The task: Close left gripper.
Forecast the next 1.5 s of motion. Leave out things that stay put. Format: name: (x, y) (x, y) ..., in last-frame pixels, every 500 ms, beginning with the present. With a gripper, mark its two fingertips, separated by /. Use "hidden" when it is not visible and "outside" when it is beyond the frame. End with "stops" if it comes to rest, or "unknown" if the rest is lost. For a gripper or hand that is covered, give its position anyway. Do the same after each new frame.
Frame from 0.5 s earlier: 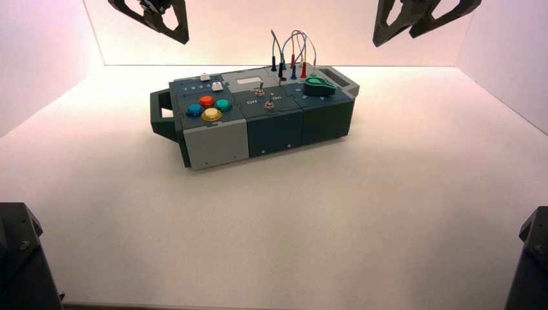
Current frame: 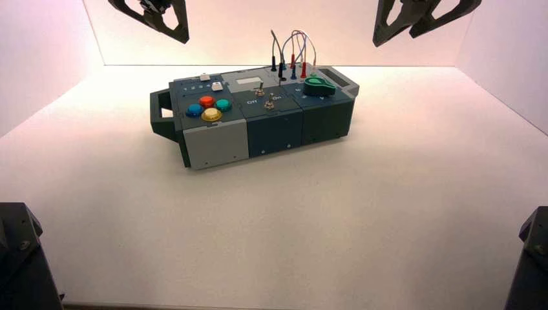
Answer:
left gripper: (159, 32)/(186, 43) (159, 32)/(186, 42) (170, 38)/(174, 38) (169, 41)/(173, 41)

